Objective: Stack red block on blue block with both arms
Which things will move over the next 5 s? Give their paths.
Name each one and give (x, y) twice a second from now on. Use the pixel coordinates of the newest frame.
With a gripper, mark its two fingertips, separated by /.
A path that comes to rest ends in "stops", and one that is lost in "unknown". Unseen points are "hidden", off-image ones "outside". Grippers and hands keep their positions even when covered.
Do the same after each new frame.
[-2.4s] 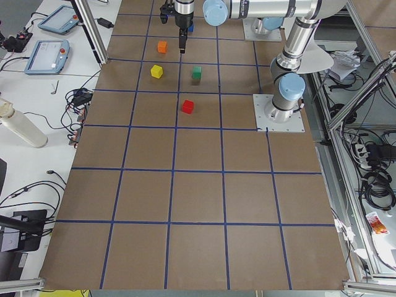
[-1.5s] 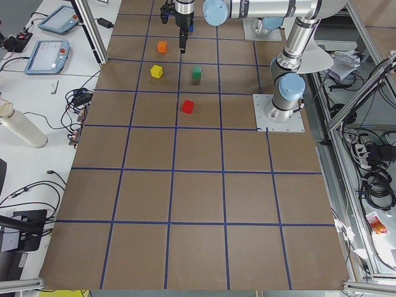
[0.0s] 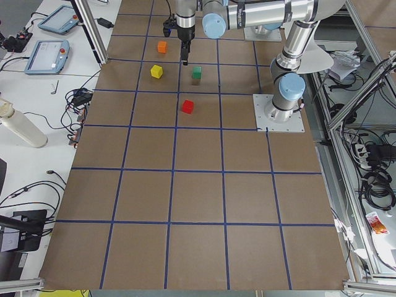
red block: (187, 106) (187, 106) (187, 106) (187, 107) (187, 107) (183, 97) (180, 80) (184, 63) (188, 50) (190, 53) (190, 55)
robot's left gripper: (186, 65)/(188, 54) (184, 91)/(187, 78) (186, 103)/(191, 91) (186, 109)/(192, 97) (186, 112)/(191, 103) (182, 106)/(186, 100) (177, 81)/(180, 74) (181, 55)/(182, 48) (188, 54)/(188, 48) (189, 58)/(190, 51) (185, 58)/(186, 48)

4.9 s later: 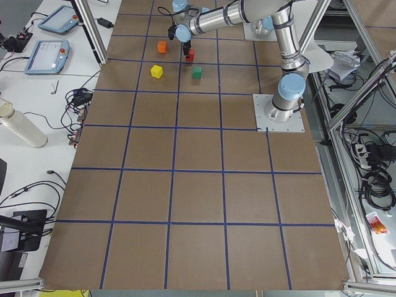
robot's left gripper: (188, 58)/(189, 48) (176, 61)/(176, 51) (170, 65)/(170, 54) (177, 60)/(178, 48) (183, 52)/(183, 40) (186, 53)/(187, 40) (187, 53)/(188, 41) (188, 54)/(188, 42) (188, 54)/(189, 42) (190, 55)/(191, 43) (192, 56)/(192, 44)
robot's right gripper: outside outside (190, 14)/(191, 5) (189, 34)/(191, 26) (186, 43)/(188, 35) (185, 46)/(188, 38) (188, 54)/(191, 46) (189, 57)/(193, 49) (191, 58)/(192, 50) stops

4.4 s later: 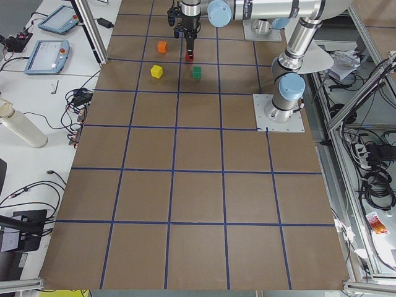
red block: (189, 56) hidden hidden hidden hidden hidden hidden (190, 19) stops
robot's left gripper: (190, 55)/(190, 43) (192, 56)/(192, 44) (191, 56)/(191, 44) (184, 55)/(185, 43) (179, 55)/(180, 43) stops
robot's right gripper: (191, 59)/(192, 51) (190, 57)/(191, 52) (188, 51)/(188, 46) (185, 32)/(186, 27) (183, 23)/(184, 18) (185, 19)/(186, 14) (187, 18)/(189, 13) stops

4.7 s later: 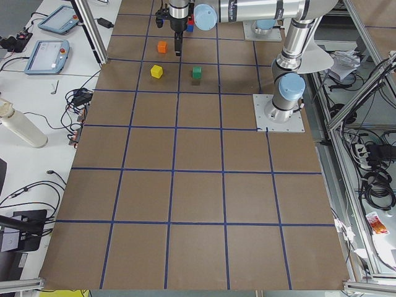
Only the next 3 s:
robot's left gripper: (178, 56)/(179, 44) (178, 56)/(180, 44) (179, 54)/(180, 42) (179, 51)/(181, 39) (180, 49)/(181, 37) stops
robot's right gripper: (190, 21)/(192, 15) (186, 15)/(188, 9) outside outside outside outside outside

